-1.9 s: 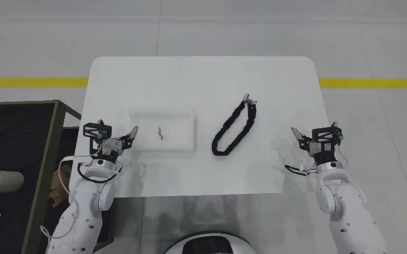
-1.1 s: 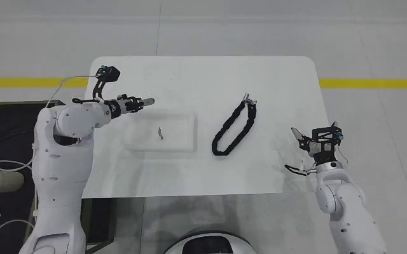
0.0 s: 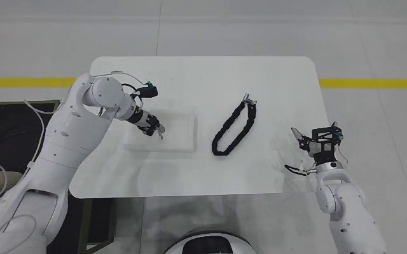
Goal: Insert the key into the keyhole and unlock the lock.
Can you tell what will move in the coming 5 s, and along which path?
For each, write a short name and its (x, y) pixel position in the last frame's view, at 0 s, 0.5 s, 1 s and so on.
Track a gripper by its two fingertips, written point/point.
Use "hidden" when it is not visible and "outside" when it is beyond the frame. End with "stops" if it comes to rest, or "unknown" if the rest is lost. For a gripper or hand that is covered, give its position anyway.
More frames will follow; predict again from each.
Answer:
small key: (160, 133) (158, 126) (151, 129) (149, 90) (152, 88) stops
robot's left gripper: (153, 130)/(165, 131) (160, 127)/(160, 127) (153, 125)/(154, 125) (150, 84)/(151, 84) (154, 86)/(154, 86) stops
robot's right gripper: (291, 129)/(333, 124) (291, 129)/(333, 124) (291, 129)/(333, 124) (291, 129)/(333, 124) (291, 129)/(333, 124) (256, 120)/(292, 113) (225, 104)/(258, 103) (219, 103)/(248, 117) (222, 101)/(251, 114) (226, 104)/(241, 111) (235, 107)/(236, 108)

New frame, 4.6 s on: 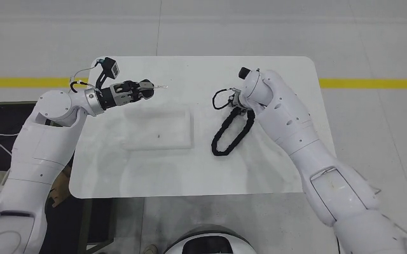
small key: (153, 88) (153, 88) (153, 88) (153, 88) (153, 88) (153, 88) (153, 88) (153, 88) (152, 87) (158, 90) (173, 108)
black chain lock: (234, 126) (233, 124) (232, 121) (230, 123) (228, 124) (228, 127) (226, 123) (230, 134) (233, 120) (225, 126) (211, 145)
robot's left gripper: (154, 86)/(154, 86) (154, 86)/(154, 86) (154, 86)/(154, 86) (154, 86)/(154, 86) (154, 86)/(154, 86) (154, 86)/(154, 86) (154, 86)/(154, 86) (154, 86)/(154, 86) (153, 85)/(153, 85) (158, 87)/(158, 87) (175, 106)/(175, 106)
robot's right gripper: (227, 104)/(243, 111) (232, 106)/(233, 106) (235, 98)/(235, 98) (230, 100)/(230, 100) (227, 101)/(227, 102) (227, 109)/(227, 110) (229, 109)/(229, 109) (230, 125)/(230, 125) (234, 111)/(233, 111) (229, 110)/(229, 110) (215, 129)/(215, 129)

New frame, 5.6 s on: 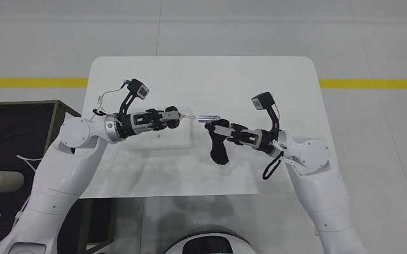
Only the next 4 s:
small key: (179, 117) (180, 117) (181, 118) (182, 119) (184, 120) (185, 123) (189, 131) (190, 125) (195, 119)
black chain lock: (217, 138) (214, 138) (212, 138) (210, 138) (209, 139) (207, 142) (209, 143) (217, 138) (215, 140)
robot's left gripper: (181, 115)/(181, 115) (181, 116)/(181, 116) (182, 115)/(182, 115) (183, 117)/(183, 117) (186, 119)/(186, 119) (187, 122)/(187, 122) (193, 134)/(193, 134) (194, 127)/(194, 127) (198, 117)/(198, 118)

